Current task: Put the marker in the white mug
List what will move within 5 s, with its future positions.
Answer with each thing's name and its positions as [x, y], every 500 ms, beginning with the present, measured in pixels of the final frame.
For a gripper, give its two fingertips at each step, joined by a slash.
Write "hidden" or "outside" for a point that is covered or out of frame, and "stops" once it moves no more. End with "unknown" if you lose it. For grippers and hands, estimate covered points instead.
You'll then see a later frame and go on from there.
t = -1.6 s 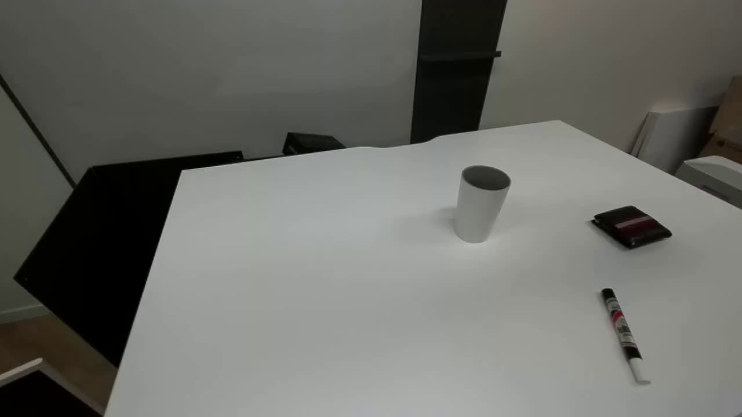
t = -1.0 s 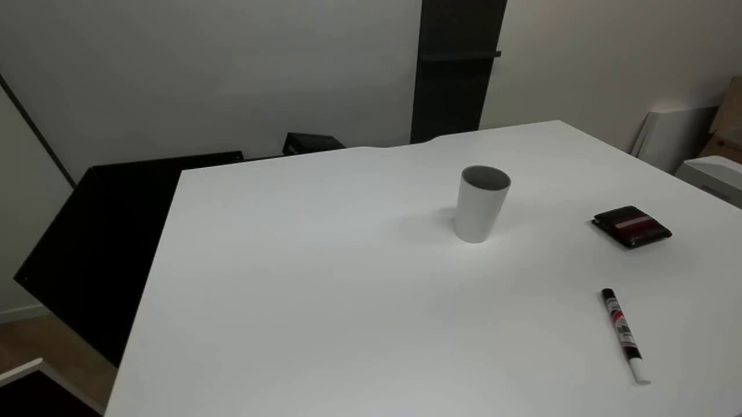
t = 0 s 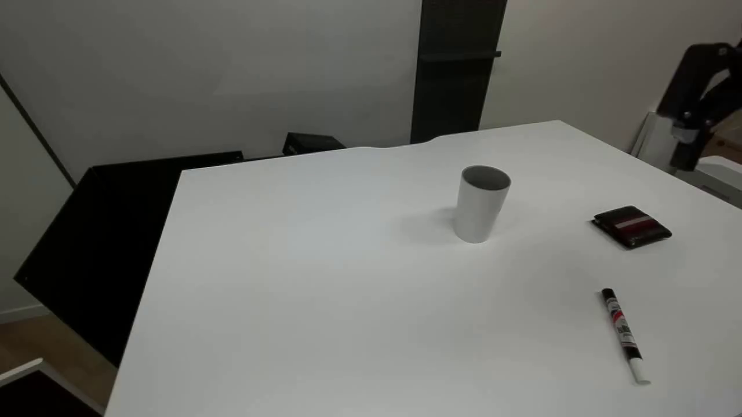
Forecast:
gripper: outside/[686, 166] [686, 194]/[590, 182] [644, 240]/[556, 234] [658, 282]/[571, 278] [658, 304]/[572, 300] [651, 297]/[568, 287] [663, 309]/[583, 293] [682, 335]/[599, 318] [664, 352]/[588, 334] [658, 364]/[586, 345] [636, 357]/[596, 345]

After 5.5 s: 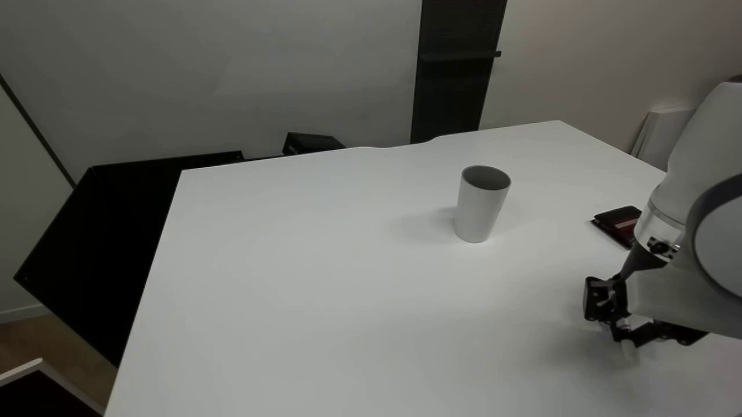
black and white marker: [620, 322] [615, 270] [618, 212] [596, 165] [575, 118] [528, 102] [499, 110] [488, 142] [480, 170] [475, 193] [475, 202]
gripper: [636, 343]/[611, 336] [629, 290]/[603, 285] [634, 231]/[604, 222] [624, 176]/[597, 162] [574, 125]/[556, 111] [523, 106]/[510, 93] [494, 114]/[483, 102] [481, 149]/[471, 138] [474, 169]/[464, 158] [475, 180]/[459, 161] [482, 171]/[450, 135]

